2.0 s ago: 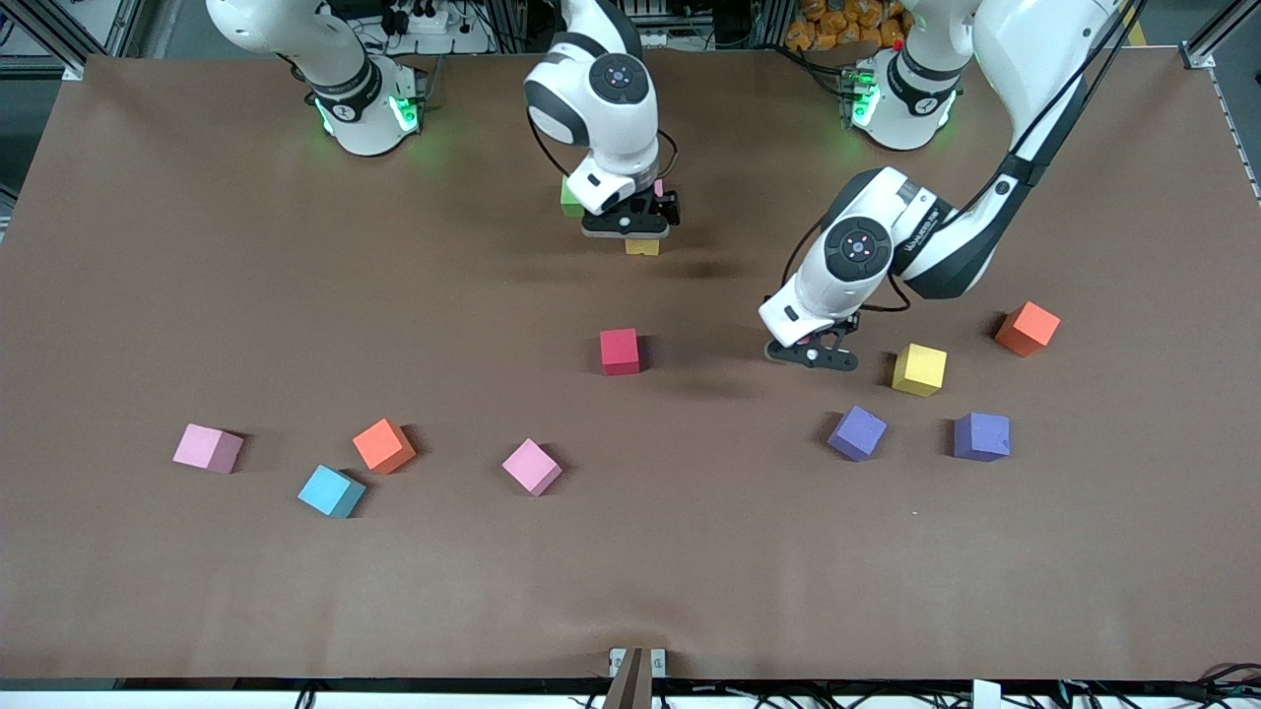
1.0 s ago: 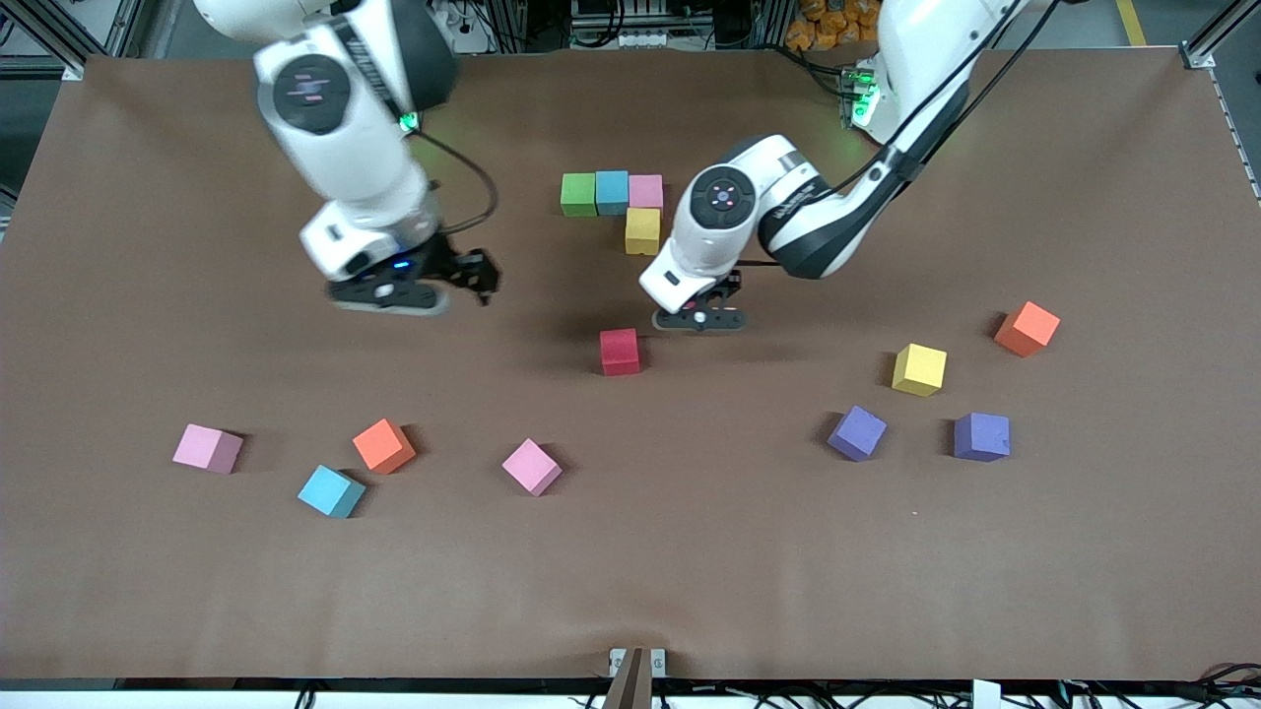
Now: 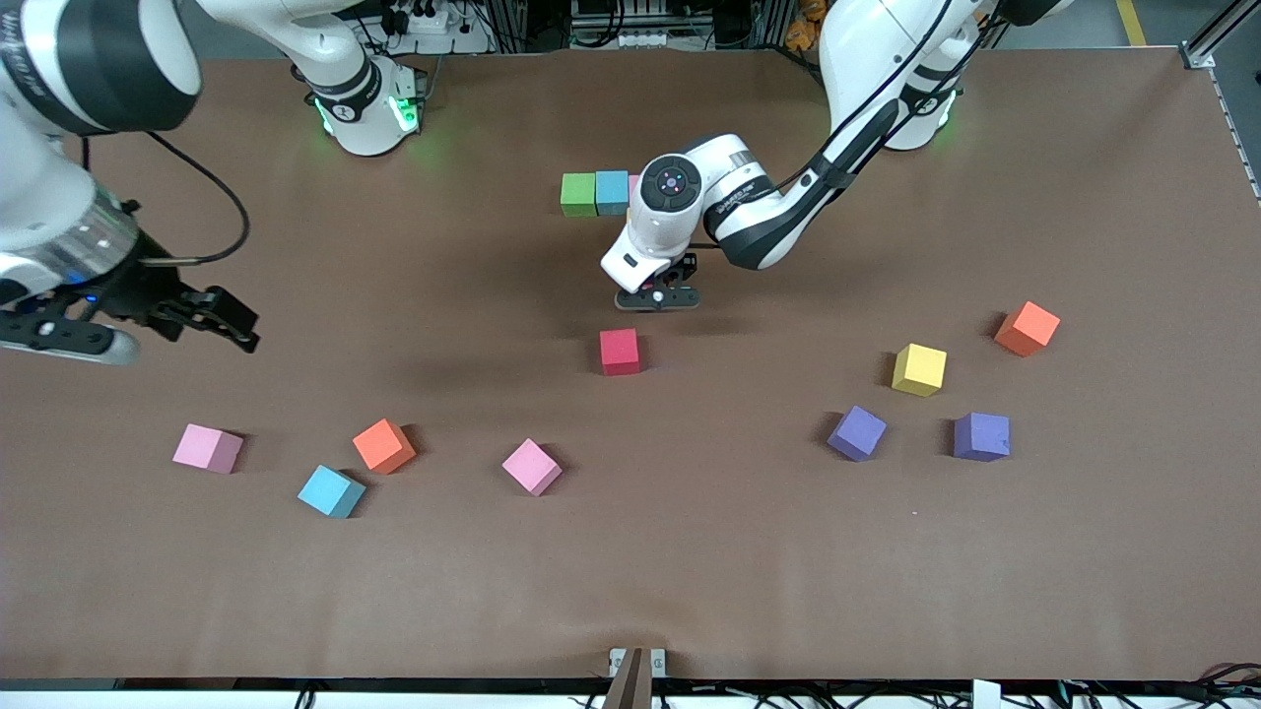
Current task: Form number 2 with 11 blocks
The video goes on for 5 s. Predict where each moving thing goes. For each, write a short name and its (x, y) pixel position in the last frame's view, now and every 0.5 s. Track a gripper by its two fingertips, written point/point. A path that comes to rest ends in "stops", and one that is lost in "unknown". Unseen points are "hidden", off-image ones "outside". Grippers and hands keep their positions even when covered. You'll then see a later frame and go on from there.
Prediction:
robot's left gripper: (631, 283)/(662, 282) (630, 273)/(661, 272) (627, 260)/(657, 259) (629, 255)/(659, 254) (629, 252)/(659, 252) (620, 258)/(668, 257) (629, 270)/(682, 269) (692, 322)/(748, 320) (797, 381)/(855, 387) (839, 413)/(894, 436) (844, 423)/(894, 453)
robot's right gripper: (181, 336)/(252, 346) (134, 350)/(206, 360) (127, 361)/(199, 372) (128, 361)/(200, 372) (166, 386)/(234, 395) (247, 423)/(312, 422) (295, 444)/(354, 429) (317, 451)/(372, 435) (331, 454)/(385, 437) (349, 456)/(401, 438) (358, 456)/(408, 434)

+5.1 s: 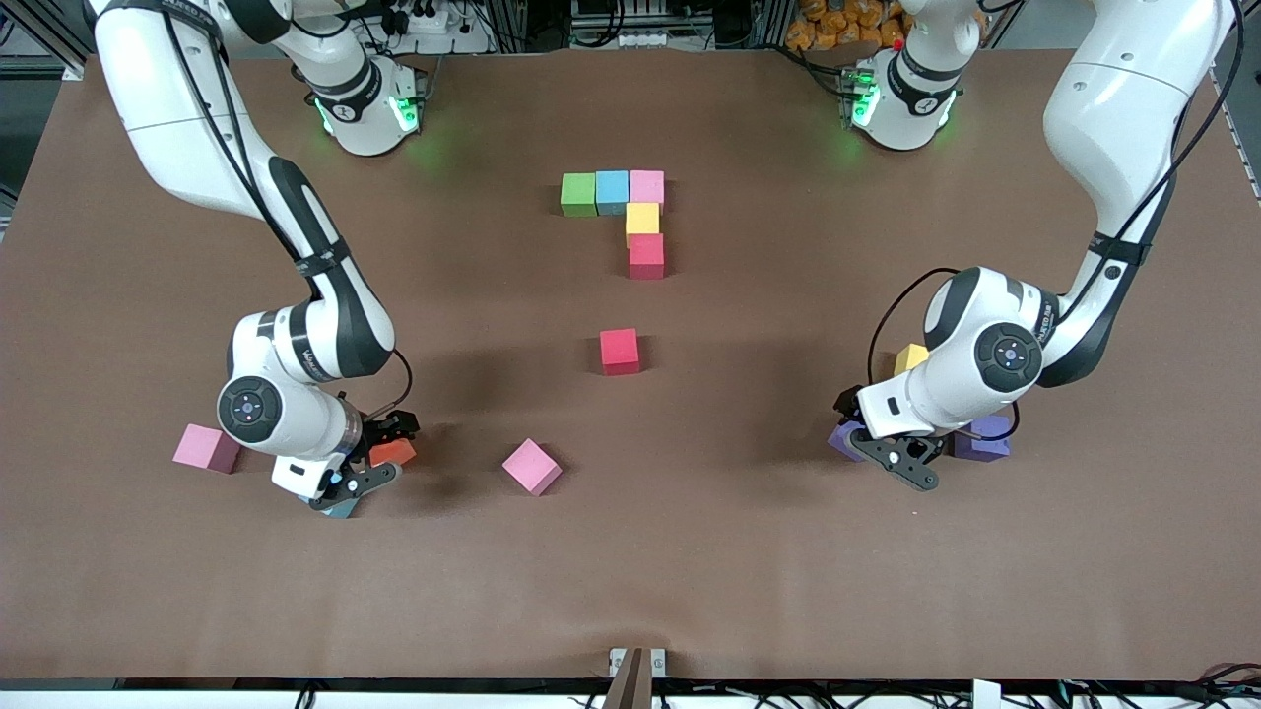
orange block: (384, 445) (386, 445) (390, 447) (393, 447) (413, 443) (478, 391) (532, 320) (562, 294) (586, 272) (601, 258) (599, 258)
purple block: (857, 433) (857, 433) (857, 433) (857, 433) hidden hidden hidden hidden hidden (808, 400) (806, 398)
robot's left gripper: (845, 423)/(895, 453) (844, 423)/(893, 453) (842, 417)/(889, 448) (841, 415)/(887, 447) (839, 416)/(882, 445) (835, 425)/(863, 440) (828, 414)/(859, 429) (808, 397)/(840, 412) (801, 387)/(834, 402) stops
robot's right gripper: (358, 456)/(408, 434) (362, 455)/(410, 434) (372, 453)/(403, 439) (372, 455)/(402, 442) (391, 448)/(422, 430) (459, 395)/(485, 370) (517, 327)/(535, 300) (568, 285)/(577, 258) (584, 280)/(590, 252) (601, 268)/(605, 241) (596, 268)/(600, 242)

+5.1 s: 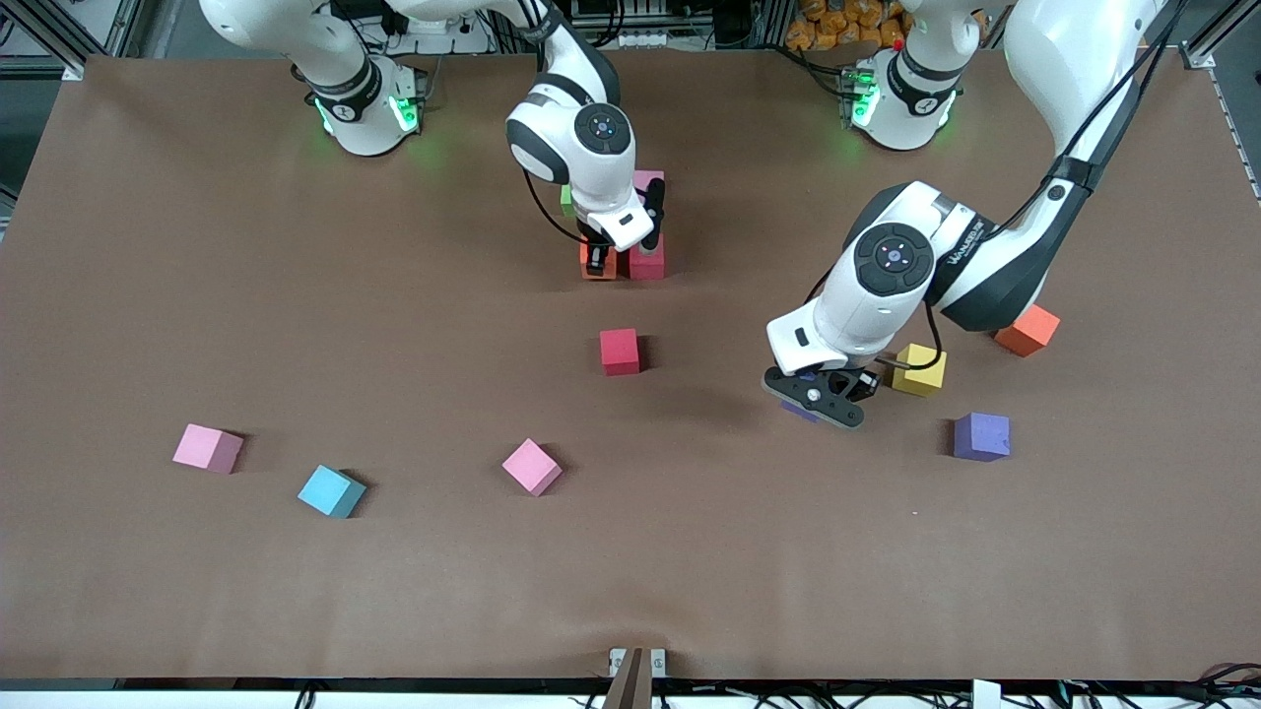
robot's left gripper: (795, 380)/(827, 395) (799, 374)/(831, 390) (798, 374)/(830, 389) (798, 374)/(830, 389) (797, 373)/(829, 388) (796, 373)/(828, 388) (795, 372)/(828, 388) (789, 368)/(821, 383) (767, 358)/(800, 370) (740, 345)/(774, 351) (711, 327)/(745, 329)
robot's right gripper: (597, 269)/(600, 242) (602, 267)/(605, 241) (605, 266)/(609, 240) (608, 268)/(611, 241) (610, 268)/(613, 242) (610, 273)/(614, 235) (609, 275)/(615, 231) (607, 270)/(612, 226) (575, 272)/(587, 226) (461, 314)/(495, 267) (325, 379)/(378, 339)

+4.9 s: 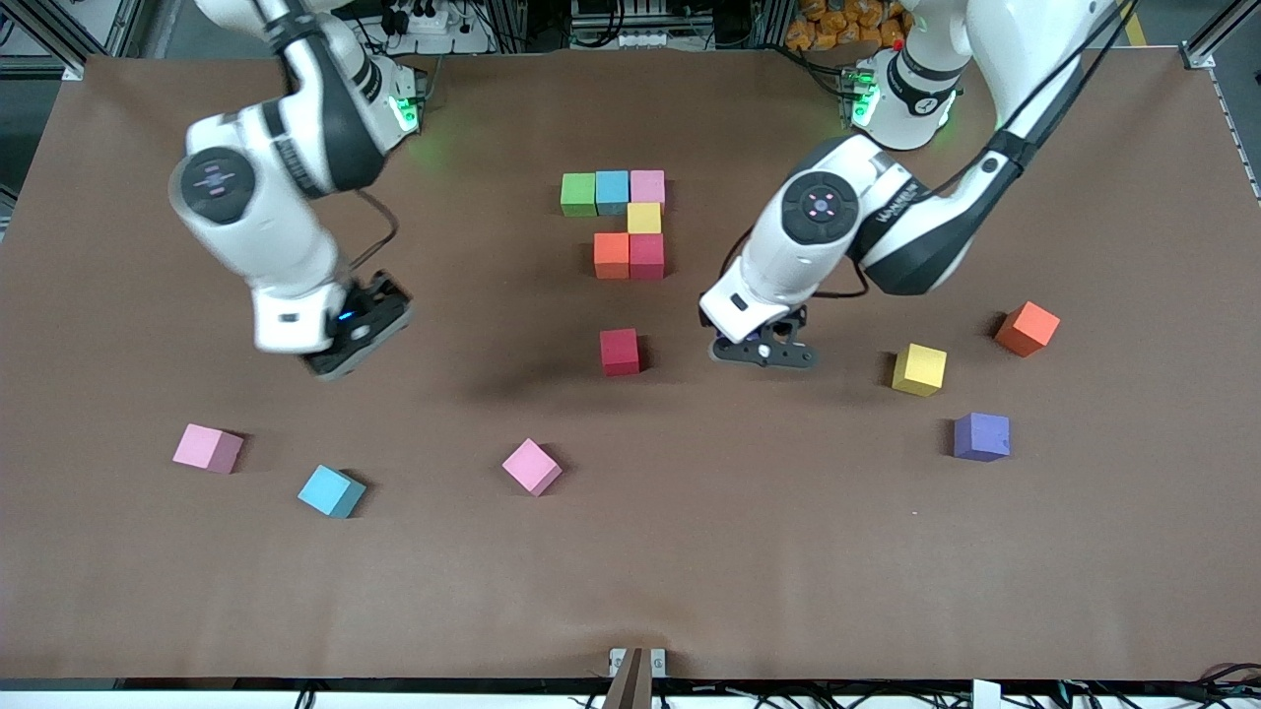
purple block: hidden hidden hidden (625, 262) (606, 259) (588, 256) (582, 256) stops
robot's left gripper: (721, 333)/(755, 336) (676, 304)/(710, 303) (633, 279)/(664, 270) (611, 269)/(634, 248) (593, 265)/(604, 238) (581, 266)/(584, 239) (577, 270)/(577, 242) (570, 263)/(571, 236) stops
robot's right gripper: (352, 365)/(402, 324) (287, 433)/(342, 394) (262, 476)/(314, 434) (279, 494)/(327, 452) (291, 506)/(336, 464) (294, 513)/(337, 469) (300, 510)/(341, 467) (302, 510)/(343, 466) (307, 508)/(347, 465) (312, 509)/(349, 467) (318, 509)/(349, 475)

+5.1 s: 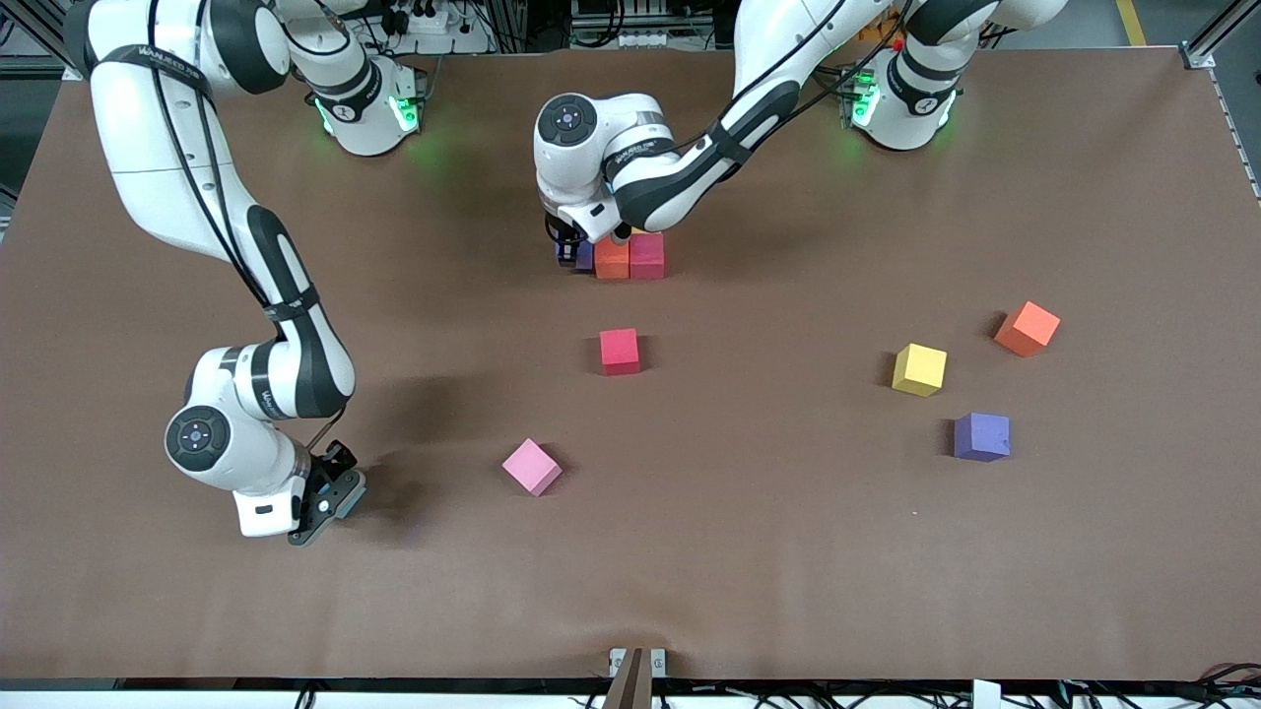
light blue block: (333, 492) (338, 497) (341, 499) (343, 486) (351, 463) (342, 437) (331, 405) (325, 374) (319, 342) (331, 352) (388, 358)
robot's left gripper: (569, 259)/(570, 233) (571, 263)/(572, 237) (569, 264)/(570, 238) (573, 270)/(574, 244) (573, 271)/(574, 245) (574, 272)/(574, 246) (578, 277)/(578, 248) (573, 280)/(573, 235) (554, 283)/(555, 236) (550, 283)/(564, 236) (572, 320)/(607, 280)
robot's right gripper: (320, 508)/(347, 478) (323, 509)/(347, 483) (326, 513)/(353, 488) (319, 496)/(351, 476) (340, 465)/(374, 453) (325, 441)/(361, 433) (310, 397)/(346, 390) (297, 367)/(333, 361) (295, 346)/(333, 344) (309, 355)/(348, 356) (372, 361)/(409, 362)

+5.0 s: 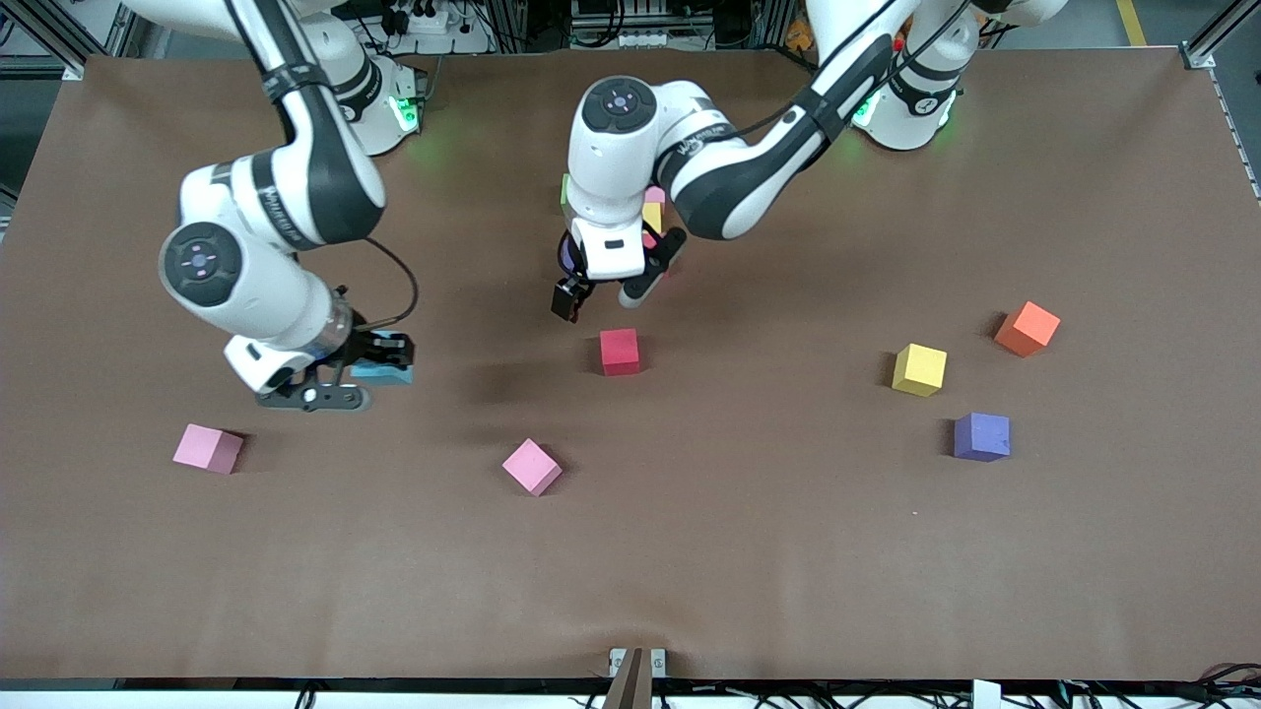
light blue block: (386, 358) (434, 354) (456, 334) (477, 314) (497, 301) (516, 299) (535, 298) hidden hidden hidden hidden
red block: (619, 351) (619, 351) hidden hidden hidden hidden hidden (662, 365) (681, 357) (682, 354) hidden
robot's left gripper: (572, 319)/(606, 279) (581, 332)/(632, 310) (595, 343)/(648, 334) (594, 352)/(646, 344) (592, 356)/(642, 350) (602, 359)/(635, 354) (615, 367)/(648, 361) (651, 366)/(684, 359) (670, 364)/(704, 357) stops
robot's right gripper: (369, 362)/(406, 362) (416, 355)/(451, 356) (407, 320)/(441, 321) (447, 301)/(480, 300) (486, 300)/(518, 301) (501, 291)/(533, 290) (520, 296)/(551, 295) (545, 309)/(576, 308) (565, 308)/(595, 308) (564, 302)/(594, 302) (569, 297)/(598, 296)

